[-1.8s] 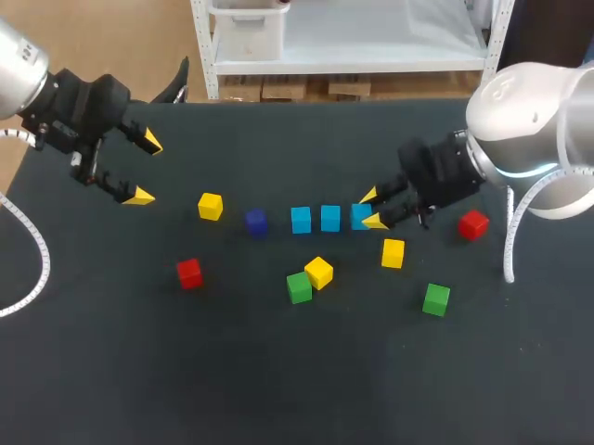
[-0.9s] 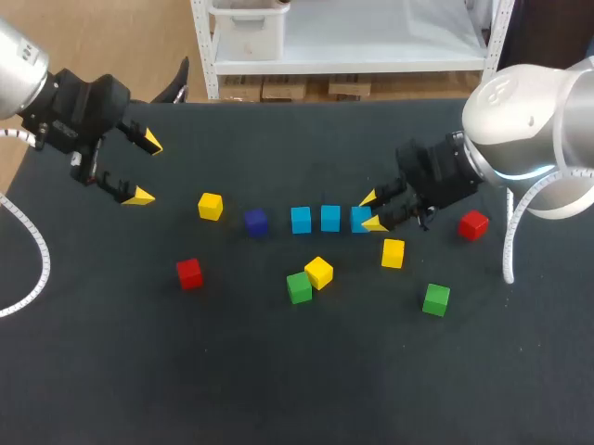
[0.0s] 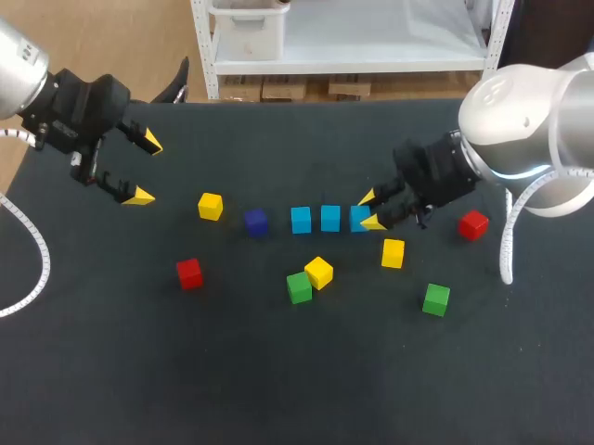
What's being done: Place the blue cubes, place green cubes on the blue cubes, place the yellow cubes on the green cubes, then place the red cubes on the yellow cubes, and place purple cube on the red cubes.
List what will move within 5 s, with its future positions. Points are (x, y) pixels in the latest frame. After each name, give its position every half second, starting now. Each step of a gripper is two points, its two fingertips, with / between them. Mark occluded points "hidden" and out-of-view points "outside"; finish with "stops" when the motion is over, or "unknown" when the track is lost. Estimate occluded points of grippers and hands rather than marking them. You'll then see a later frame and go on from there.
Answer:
robot's right gripper: (364, 224)/(362, 210) (364, 223)/(363, 209) (367, 233)/(363, 202) (402, 208)/(398, 166) (492, 224)/(456, 181) (510, 255)/(456, 220) (479, 278)/(419, 265) (470, 289)/(409, 278) (471, 297)/(411, 284) (455, 298)/(420, 289) (450, 300)/(421, 292)

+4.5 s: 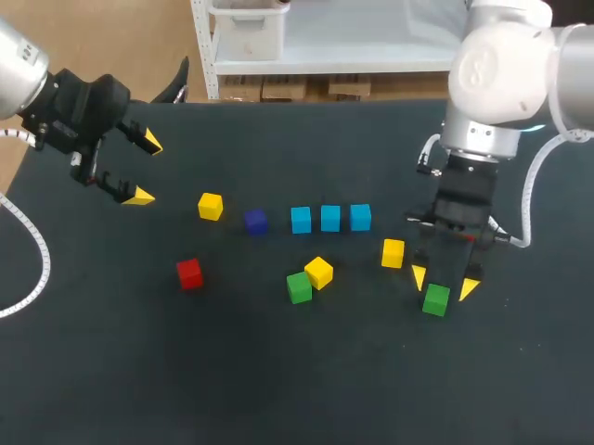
green cube: (436, 299) (436, 299) (433, 284) (414, 216) (381, 188) (359, 193) (350, 204) stops
robot's right gripper: (455, 298)/(420, 289) (450, 300)/(421, 292) (444, 291)/(424, 284) (425, 213)/(410, 201) (384, 189)/(378, 174) (363, 198)/(360, 184) (353, 210)/(350, 196) stops

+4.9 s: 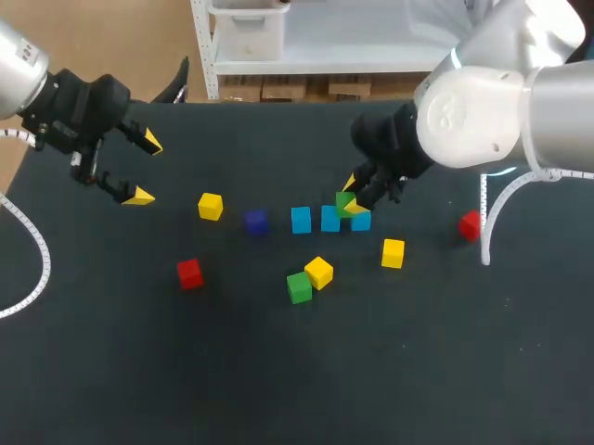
robot's left gripper: (157, 152)/(150, 198) (157, 152)/(150, 198) (157, 152)/(150, 198) (157, 152)/(150, 198) (157, 152)/(150, 198) (157, 152)/(150, 198) (218, 184)/(190, 234) (262, 235)/(218, 276) (285, 249)/(243, 284) (303, 268)/(254, 298) (314, 269)/(266, 296)
robot's right gripper: (349, 209)/(348, 196) (349, 210)/(348, 195) (356, 215)/(353, 178) (438, 176)/(427, 136) (530, 179)/(515, 137) (560, 187)/(540, 146) stops

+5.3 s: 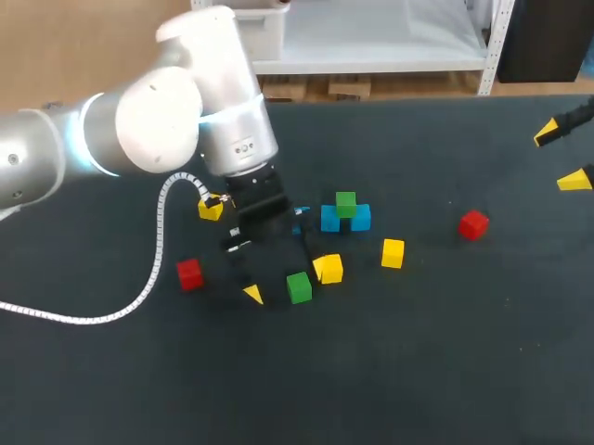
green cube: (299, 287) (299, 287) (296, 289) (296, 290) (263, 252) (239, 202) (272, 190) (295, 186) (303, 195) (312, 204) (314, 205)
robot's left gripper: (318, 276)/(265, 298) (313, 278)/(265, 294) (308, 283)/(282, 289) (305, 282)/(287, 287) (268, 244)/(253, 253) (240, 195)/(231, 207) (268, 171)/(266, 185) (291, 185)/(290, 200) (307, 195)/(306, 210) stops

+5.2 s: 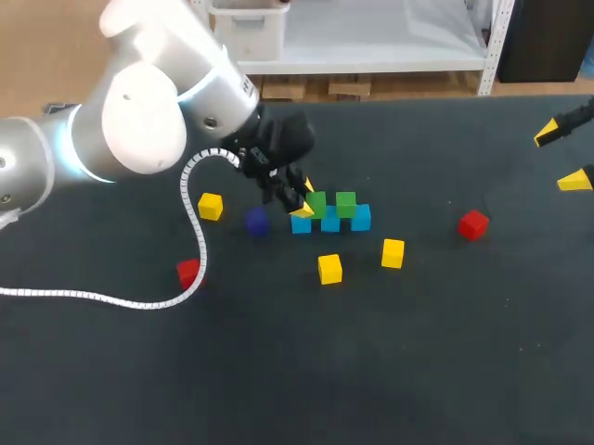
robot's left gripper: (311, 199)/(309, 212) (310, 199)/(309, 212) (309, 199)/(307, 212) (309, 199)/(307, 212) (309, 200)/(307, 213) (310, 197)/(307, 214) (310, 168)/(307, 207) (273, 148)/(272, 190) (238, 148)/(232, 192) (194, 144)/(188, 189) (205, 172)/(198, 219)

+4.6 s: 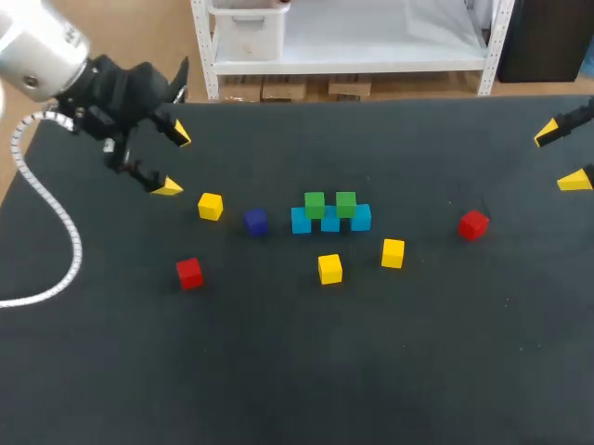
yellow cube: (330, 269) (330, 269) (330, 269) (330, 269) (330, 269) (330, 268) (329, 265) (317, 237) (316, 202) (320, 188) (325, 189)
robot's left gripper: (186, 144)/(178, 189) (221, 183)/(216, 230) (291, 221)/(302, 270) (310, 234)/(318, 282) (317, 239)/(324, 286) (323, 245)/(331, 291) (327, 256)/(330, 272) (314, 231)/(315, 248) (313, 183)/(311, 200) (326, 174)/(324, 190) (329, 177)/(328, 192)

